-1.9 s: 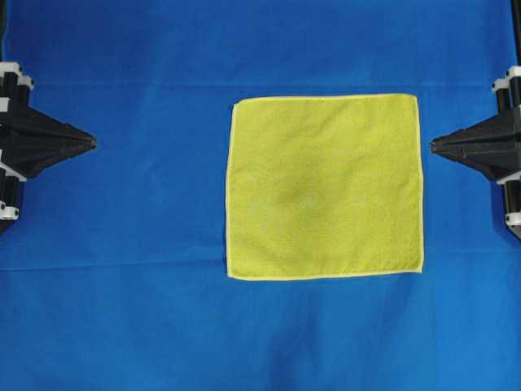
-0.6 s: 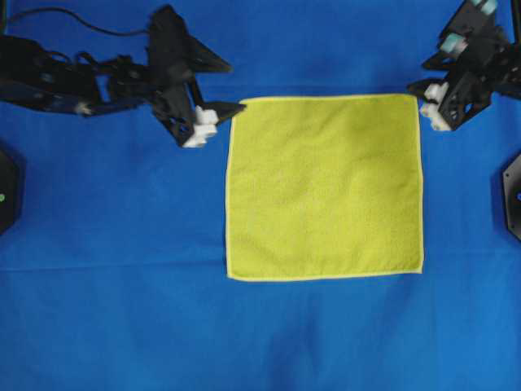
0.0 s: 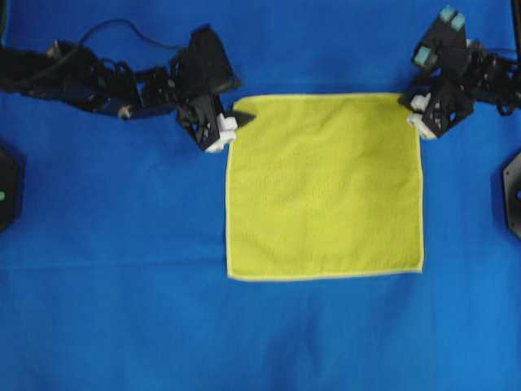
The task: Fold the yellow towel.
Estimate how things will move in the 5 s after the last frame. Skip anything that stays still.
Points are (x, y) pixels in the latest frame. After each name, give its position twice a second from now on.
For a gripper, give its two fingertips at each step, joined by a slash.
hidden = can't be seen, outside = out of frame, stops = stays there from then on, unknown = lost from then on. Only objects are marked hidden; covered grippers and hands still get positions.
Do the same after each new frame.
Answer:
yellow towel: (325, 187) (326, 184) (328, 181) (330, 178) (329, 203) (328, 219) stops
robot's left gripper: (243, 80)/(258, 120) (247, 106)/(249, 112) (248, 89)/(250, 95) (246, 103)/(247, 109) (240, 189)/(240, 196) (238, 244)/(237, 251) (245, 241)/(241, 262) (242, 232)/(232, 280) (247, 174)/(245, 221) (248, 153)/(252, 195) (253, 173)/(253, 188)
robot's right gripper: (397, 110)/(420, 78) (403, 101)/(411, 90) (414, 86)/(423, 75) (411, 98)/(420, 86) (409, 177)/(415, 164) (413, 225)/(417, 211) (411, 245)/(419, 214) (418, 253)/(426, 213) (417, 194)/(434, 157) (411, 189)/(430, 155) (407, 182)/(418, 163)

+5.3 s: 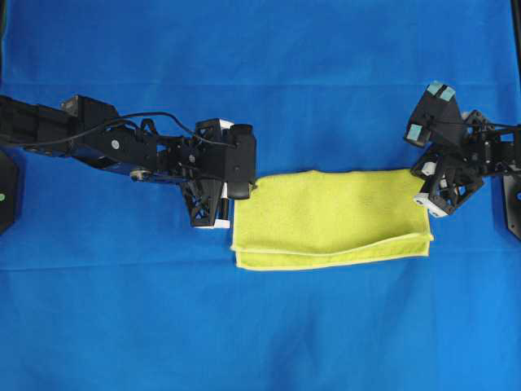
yellow towel: (331, 218) (323, 188) (320, 164) (321, 144) (317, 135) (334, 133) (365, 146) (350, 160) (312, 171) (307, 173) (292, 178)
robot's left gripper: (250, 180)/(249, 187) (242, 167)/(241, 175) (230, 154)/(230, 162) (244, 182)/(243, 190) (290, 214)/(288, 223) (319, 224)/(317, 233) (388, 241)/(387, 251) (330, 252)/(330, 260) (290, 258)/(289, 266) (292, 239)/(288, 279) (267, 214)/(260, 273)
robot's right gripper: (412, 177)/(418, 165) (416, 160)/(423, 148) (414, 147)/(421, 134) (400, 76)/(410, 65) (341, 24)/(352, 13) (331, 20)/(341, 8) (381, 36)/(392, 24) (335, 56)/(343, 44) (286, 61)/(293, 48) (281, 80)/(303, 36) (290, 83)/(311, 38)

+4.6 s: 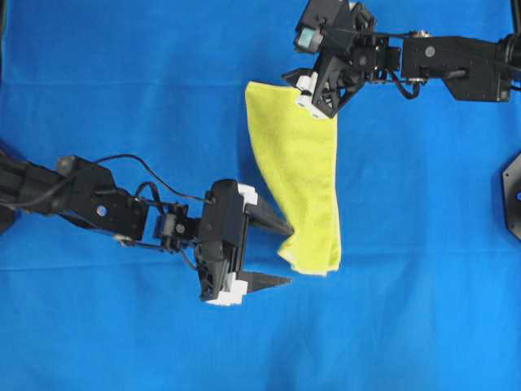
yellow towel: (301, 173) (290, 179) (290, 179) (290, 179) (290, 179) (290, 179) (288, 177) (287, 167) (289, 154) (290, 170) (290, 193)
robot's left gripper: (293, 230)/(287, 285) (257, 206)/(250, 266) (206, 121)/(210, 179) (205, 118)/(209, 176) (230, 81)/(242, 135) (242, 65)/(260, 108) (250, 71)/(263, 99) (256, 80)/(259, 88) (256, 59)/(259, 67) (255, 108)/(257, 117) (250, 186)/(250, 196)
robot's right gripper: (281, 83)/(301, 40) (297, 84)/(318, 39) (346, 113)/(360, 63) (357, 124)/(368, 73) (336, 101)/(356, 56) (319, 107)/(338, 67) (314, 106)/(326, 79) (319, 95)/(326, 82) (322, 68)/(329, 54) (331, 98)/(338, 83) (333, 171)/(338, 155)

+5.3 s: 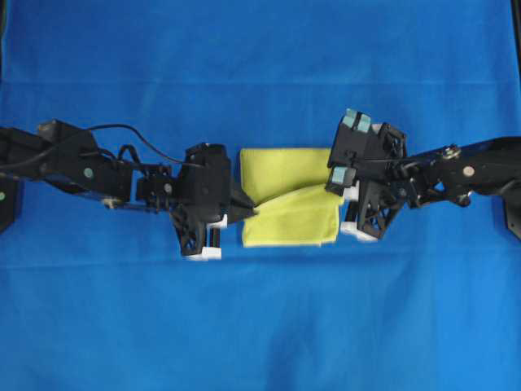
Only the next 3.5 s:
robot's left gripper: (252, 211)/(252, 220) (252, 213)/(249, 245) (252, 207)/(248, 247) (216, 194)/(210, 238) (156, 163)/(151, 207) (110, 155)/(106, 198) stops
robot's right gripper: (331, 194)/(336, 179) (326, 206)/(330, 190) (322, 244)/(329, 195) (352, 224)/(359, 169) (406, 195)/(414, 142) (424, 190)/(430, 142) stops

